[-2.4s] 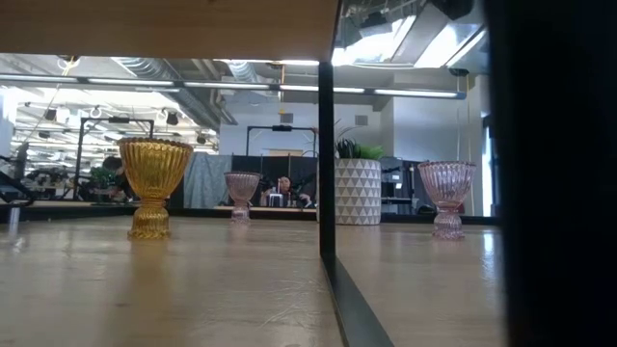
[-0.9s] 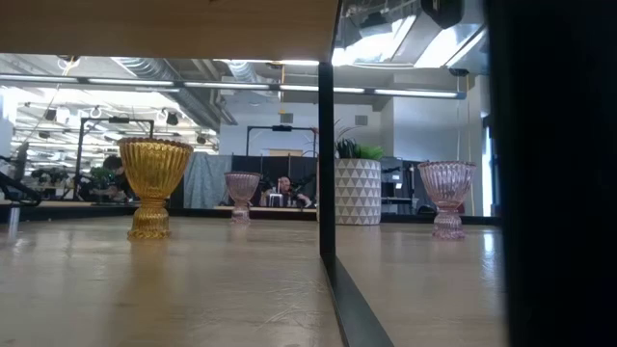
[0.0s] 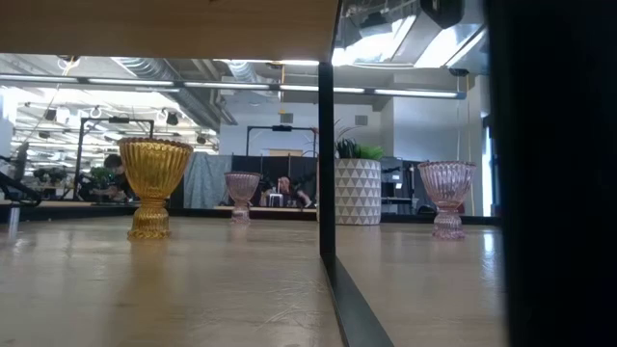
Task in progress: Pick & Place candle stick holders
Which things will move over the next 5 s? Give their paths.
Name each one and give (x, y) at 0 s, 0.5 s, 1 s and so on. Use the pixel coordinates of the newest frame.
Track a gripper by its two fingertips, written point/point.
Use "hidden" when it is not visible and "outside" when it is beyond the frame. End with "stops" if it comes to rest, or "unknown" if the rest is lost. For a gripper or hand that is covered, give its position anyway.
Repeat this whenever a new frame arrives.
left gripper: outside outside outside outside outside outside (248, 75)/(322, 61) (245, 83)/(320, 72) (237, 88)/(313, 83) (229, 88)/(306, 88) (223, 88)/(299, 92)
right gripper: outside outside outside outside outside outside outside outside outside (521, 137)/(561, 143) (508, 142)/(550, 149)

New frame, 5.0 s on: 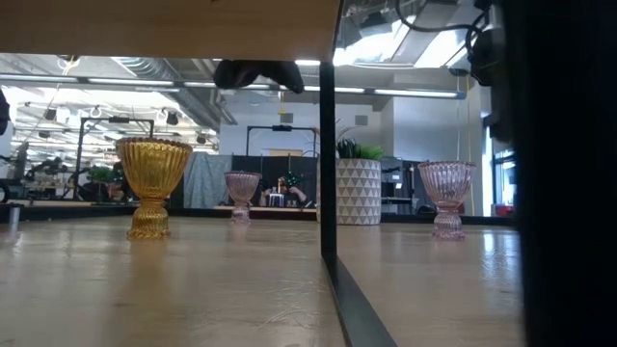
pink ribbed glass candle holder: (447, 198) (447, 198) (447, 198) (447, 198) (443, 198) (437, 198) (432, 198) (433, 197) (435, 197) (433, 175) (424, 124)
left gripper: (223, 88)/(299, 93) (219, 89)/(295, 95) (222, 88)/(293, 94) (226, 88)/(292, 93) (226, 87)/(288, 93) (224, 87)/(284, 94) (223, 87)/(279, 94) (222, 87)/(277, 95) (221, 88)/(275, 96) (216, 89)/(267, 100) (207, 82)/(255, 94)
right gripper: (507, 143)/(550, 149) (497, 159)/(538, 167) (507, 159)/(544, 168) (517, 159)/(550, 169) (500, 156)/(532, 168) (478, 153)/(508, 166) (455, 149)/(484, 163) (449, 162)/(472, 173) (447, 179)/(463, 187) (444, 162)/(457, 167) (434, 108)/(445, 112)

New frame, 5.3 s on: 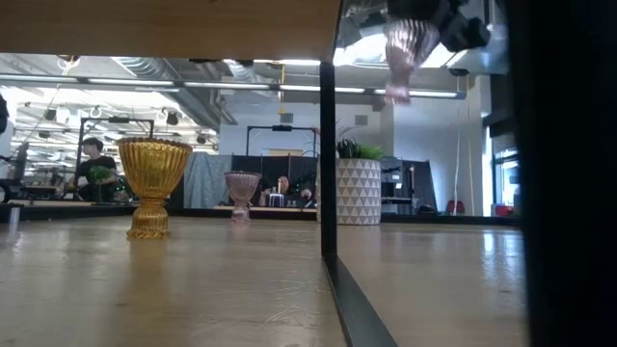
pink ribbed glass candle holder: (407, 58) (391, 10) hidden hidden hidden hidden hidden hidden hidden hidden hidden

